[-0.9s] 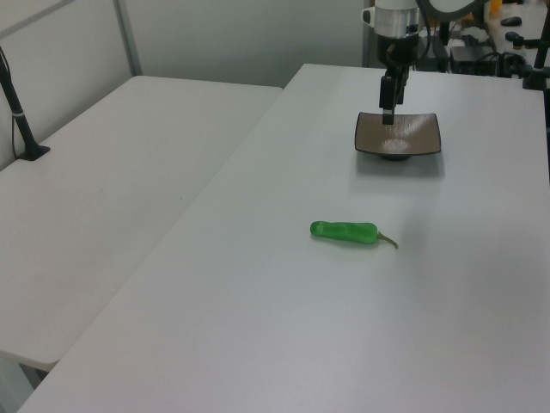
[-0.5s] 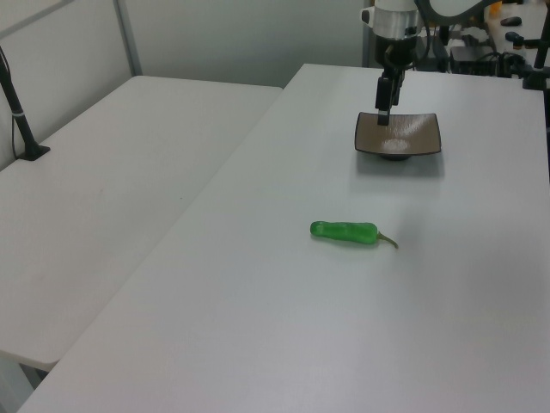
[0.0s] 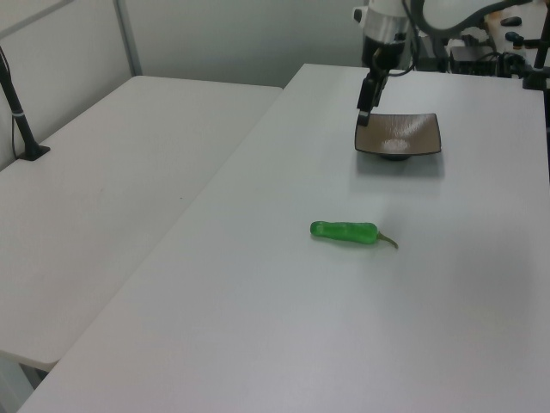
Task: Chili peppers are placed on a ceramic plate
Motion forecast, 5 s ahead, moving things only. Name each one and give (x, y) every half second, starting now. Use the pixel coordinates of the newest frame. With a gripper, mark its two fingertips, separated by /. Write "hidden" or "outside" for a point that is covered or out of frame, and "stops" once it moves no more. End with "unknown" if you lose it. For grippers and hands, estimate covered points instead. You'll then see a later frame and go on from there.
green chili pepper: (348, 232) (348, 232) (348, 232) (348, 232) (347, 228) (349, 201) (365, 144) (383, 111) (395, 106) (395, 138) (395, 138)
black two-finger gripper: (362, 125)/(374, 106) (348, 165)/(359, 146) (345, 226)/(352, 205) (349, 244)/(353, 224) (348, 239)/(351, 225) (352, 212)/(354, 201) (369, 155)/(369, 145) (388, 121)/(385, 111) (403, 109)/(395, 98) (402, 113)/(390, 92) (386, 118)/(388, 97)

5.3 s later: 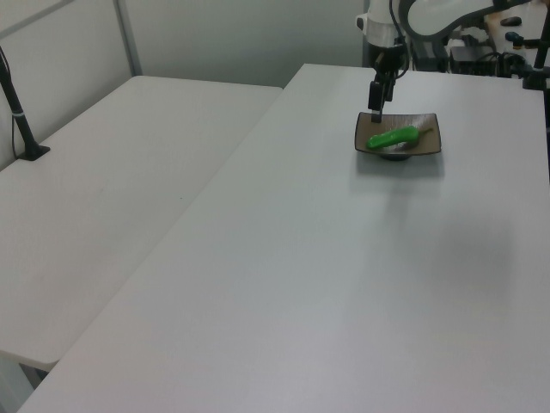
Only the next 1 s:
black two-finger gripper: (376, 121)/(388, 101) (387, 115)/(398, 96) (390, 120)/(400, 101)

